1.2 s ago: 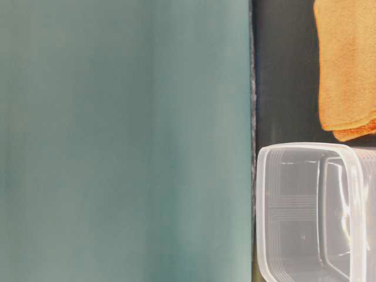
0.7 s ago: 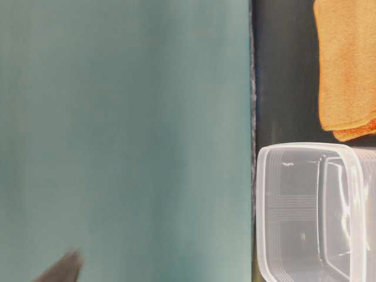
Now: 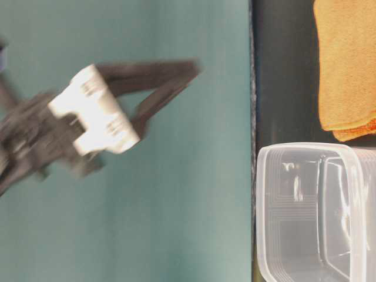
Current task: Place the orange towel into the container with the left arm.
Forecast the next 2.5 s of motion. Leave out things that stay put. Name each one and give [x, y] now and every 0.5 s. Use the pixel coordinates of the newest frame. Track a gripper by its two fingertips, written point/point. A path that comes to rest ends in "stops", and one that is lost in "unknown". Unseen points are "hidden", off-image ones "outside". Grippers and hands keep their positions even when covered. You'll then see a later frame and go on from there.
orange towel: [349, 65] [349, 65] [349, 65] [323, 47] [200, 147] [225, 213]
black robot gripper: [196, 62]/[198, 70] [347, 23]/[348, 32] [375, 32]/[375, 44] [295, 7]/[295, 17] [172, 137]/[174, 146] [203, 218]/[205, 227]

